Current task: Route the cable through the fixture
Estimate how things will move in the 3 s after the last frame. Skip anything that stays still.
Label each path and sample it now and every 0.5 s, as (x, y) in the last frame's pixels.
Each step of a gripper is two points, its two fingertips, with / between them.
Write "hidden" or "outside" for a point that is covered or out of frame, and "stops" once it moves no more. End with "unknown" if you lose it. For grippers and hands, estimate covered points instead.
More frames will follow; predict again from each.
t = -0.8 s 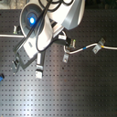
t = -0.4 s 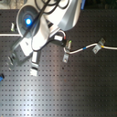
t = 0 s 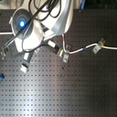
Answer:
white cable with colored marks: (61, 39) (60, 39) (59, 41) (58, 42) (58, 40) (59, 39) (59, 39)
robot's right gripper: (41, 41)/(42, 41) (37, 41)/(38, 41) (35, 44)/(36, 44) (36, 47)/(36, 47) (35, 41)/(36, 41) (35, 39)/(36, 39) (37, 38)/(38, 37)

